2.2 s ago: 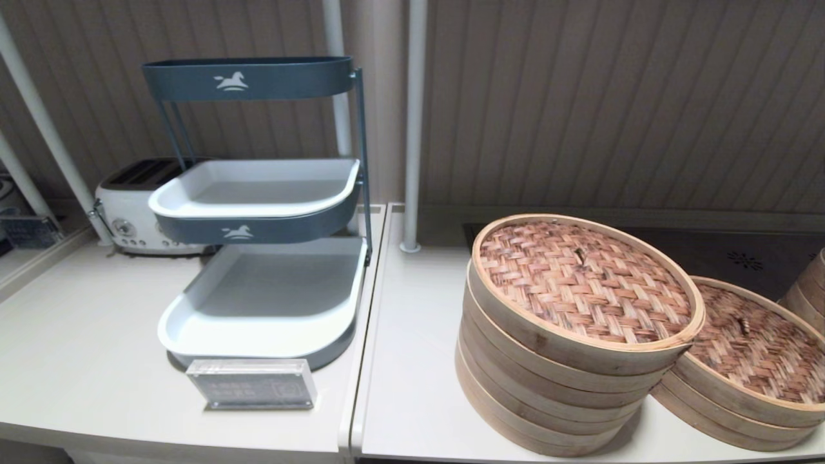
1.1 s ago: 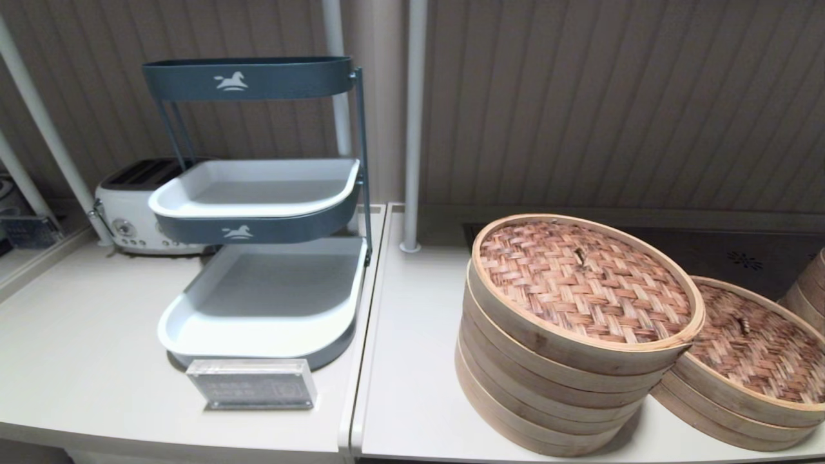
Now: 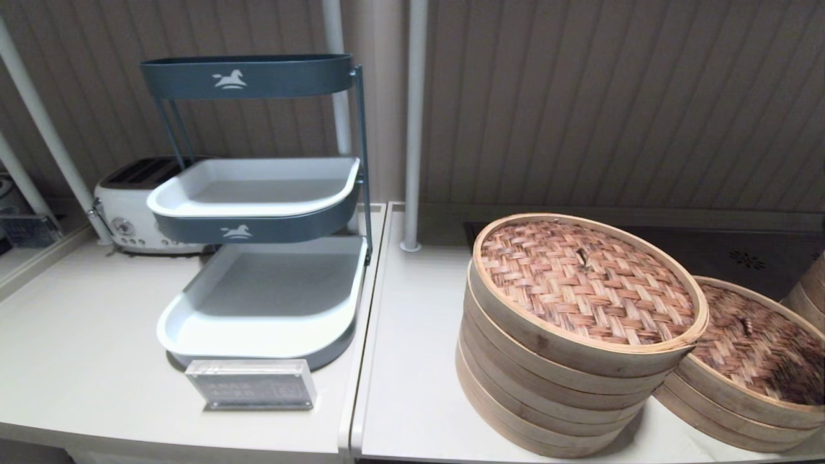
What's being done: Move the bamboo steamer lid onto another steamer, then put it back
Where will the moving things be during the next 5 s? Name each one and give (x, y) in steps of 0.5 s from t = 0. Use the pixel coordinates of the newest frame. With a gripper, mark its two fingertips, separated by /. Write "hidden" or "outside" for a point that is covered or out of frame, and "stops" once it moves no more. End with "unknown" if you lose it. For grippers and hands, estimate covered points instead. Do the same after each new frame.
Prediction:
woven bamboo steamer lid: (750, 348) (750, 348) (750, 348) (750, 348) (750, 348) (750, 348) (750, 348) (754, 344) (762, 332) (773, 309) (783, 285)
robot's right gripper: outside (779, 316)/outside (751, 323)/outside (727, 324)/(807, 350) (715, 326)/(796, 349) (730, 330)/(776, 343) (750, 339)/(754, 340) (757, 327)/(760, 329) (769, 313)/(773, 314) (785, 287)/(790, 288) (807, 259)/(812, 259)

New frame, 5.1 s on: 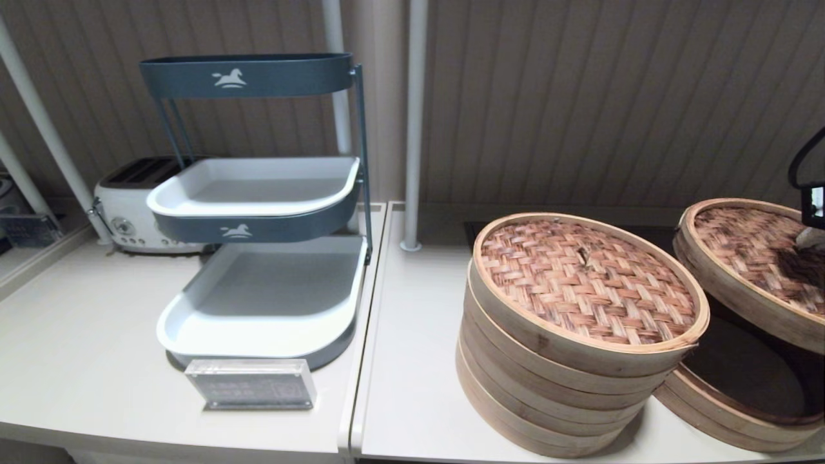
woven bamboo steamer lid: (786, 278) (779, 254) (755, 237) (719, 225) (690, 217) (661, 209) (621, 214) (599, 219) (588, 228) (584, 241) (588, 252)
robot's right gripper: (810, 249)/(815, 250) (802, 224)/(806, 225) (775, 208)/(780, 209) (735, 194)/(739, 194) (700, 184)/(704, 184) (665, 180)/(668, 180) (626, 184)/(630, 184) (598, 188)/(602, 187) (587, 193)/(590, 192) (582, 207)/(585, 207) (579, 212)/(582, 212)

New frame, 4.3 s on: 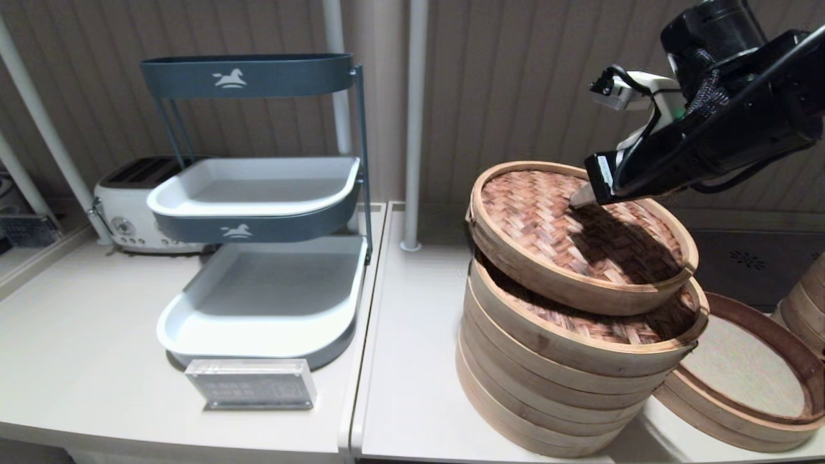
woven bamboo steamer lid: (583, 237) (587, 248) (591, 258) (593, 260) (592, 259) (594, 261) (597, 262) stops
robot's right gripper: (583, 205)/(586, 204) (579, 212)/(582, 211) (587, 226)/(590, 225) (588, 226)/(590, 225) (588, 224)/(591, 222) (594, 230)/(597, 228) (595, 229)/(598, 228) (596, 229)/(598, 228) (598, 228)/(601, 226) (599, 227)/(601, 226) (593, 232)/(611, 221)

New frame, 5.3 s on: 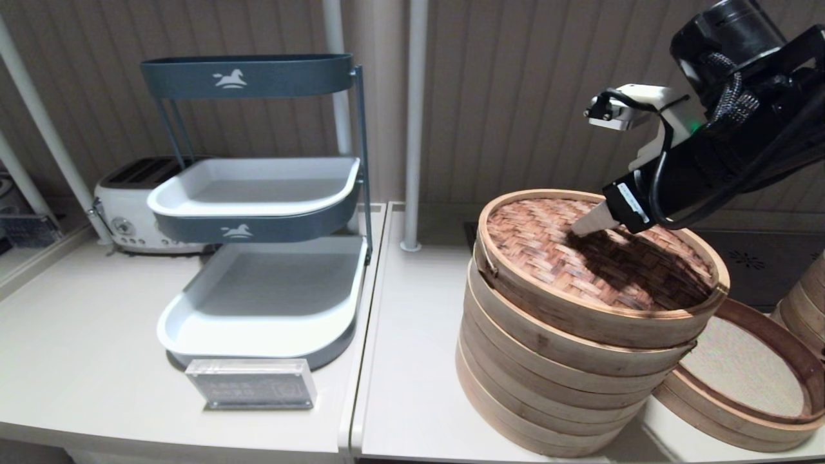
robot's right gripper: (584, 237)/(617, 216) (605, 210)/(651, 185) (778, 149)/(781, 148) outside outside outside outside outside outside outside outside

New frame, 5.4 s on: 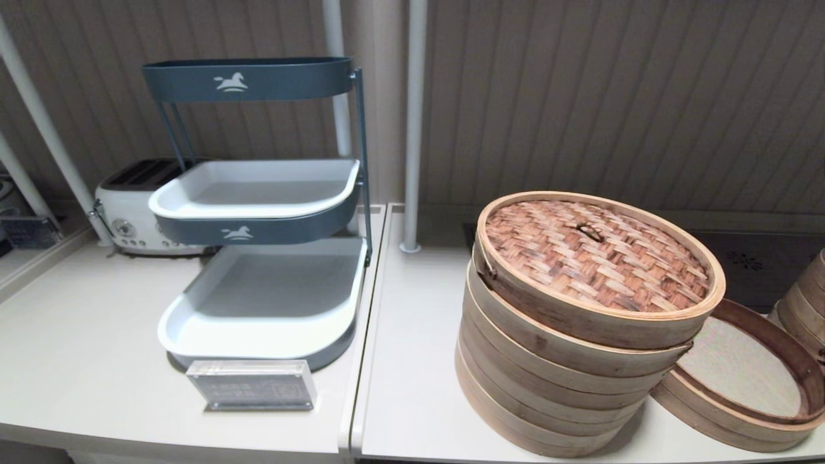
robot's right gripper: outside outside outside outside outside outside outside (745, 176)/(747, 175) (650, 210)/(652, 209) (597, 232)/(628, 221) (583, 243)/(629, 224)

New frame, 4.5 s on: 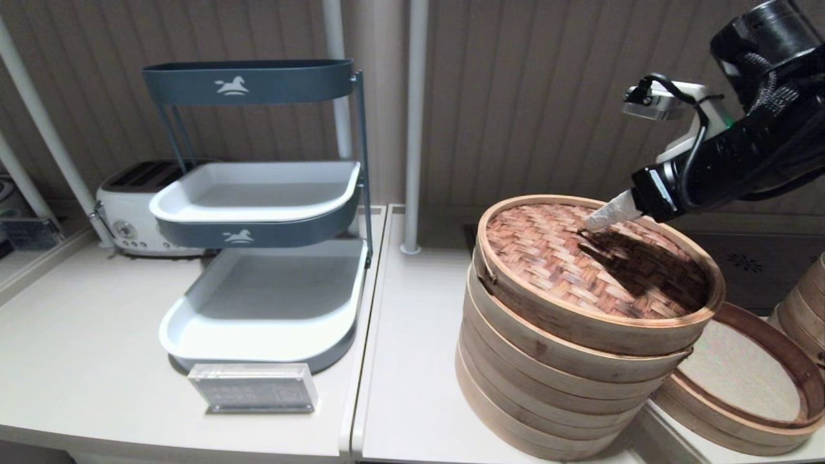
woven bamboo steamer lid: (597, 273) (597, 273) (597, 273) (597, 273) (597, 273) (600, 271) (611, 264) (629, 257) (675, 247) (726, 252) (765, 265)
robot's right gripper: (595, 234)/(627, 221) (582, 243)/(628, 224) (574, 248)/(625, 224) (584, 245)/(613, 231) (595, 244)/(598, 242) (598, 236)/(601, 235) (605, 227)/(608, 225) (619, 217)/(623, 215) (663, 207)/(667, 205) (724, 209)/(729, 208) (773, 229)/(778, 228)

